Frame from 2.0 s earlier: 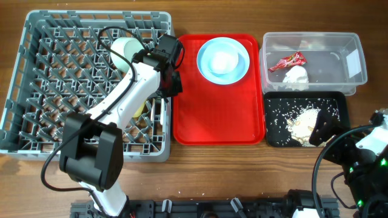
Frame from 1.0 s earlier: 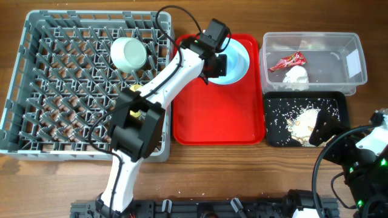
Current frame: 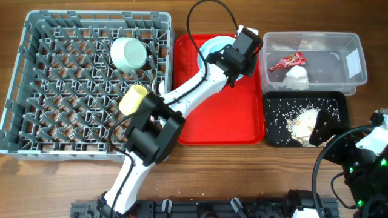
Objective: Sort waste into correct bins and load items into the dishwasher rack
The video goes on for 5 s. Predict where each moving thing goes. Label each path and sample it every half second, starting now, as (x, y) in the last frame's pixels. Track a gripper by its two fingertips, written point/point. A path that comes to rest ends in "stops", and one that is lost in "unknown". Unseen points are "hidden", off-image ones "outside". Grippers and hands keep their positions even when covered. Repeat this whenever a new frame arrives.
light blue bowl: (221, 59) (220, 58) (190, 30) (121, 44) (112, 67) (113, 81) (109, 84) stops
light blue plate: (223, 60) (223, 60) (223, 60) (223, 60) (223, 60) (223, 60) (223, 60) (221, 60) (211, 63) (204, 69) (182, 55)
robot's left gripper: (242, 56)/(251, 59) (236, 60)/(236, 60) (227, 23)/(227, 23) (102, 43)/(102, 43) (106, 55)/(106, 55) (102, 71)/(100, 64) (86, 64)/(99, 44) (230, 66)/(256, 72) (224, 83)/(230, 84) (228, 89)/(229, 89) (216, 42)/(216, 42)

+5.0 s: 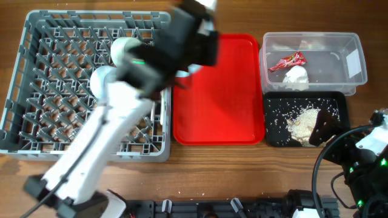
light blue plate: (180, 54) (166, 66) (157, 74) (161, 74) stops
robot's left gripper: (208, 37)/(208, 37) (165, 35)/(165, 35) (160, 59)/(160, 59) (153, 61)/(162, 51) (101, 65)/(126, 46) (98, 65)/(123, 47) (97, 66)/(123, 47) (97, 66)/(123, 47) (97, 66)/(123, 47) (106, 153)/(137, 156) (109, 108)/(139, 113)
robot's right gripper: (320, 112)/(357, 126) (320, 112)/(357, 126) (320, 112)/(357, 126) (320, 112)/(357, 126) (320, 112)/(357, 126) (320, 112)/(357, 126) (323, 97)/(363, 103) (275, 110)/(305, 110) stops

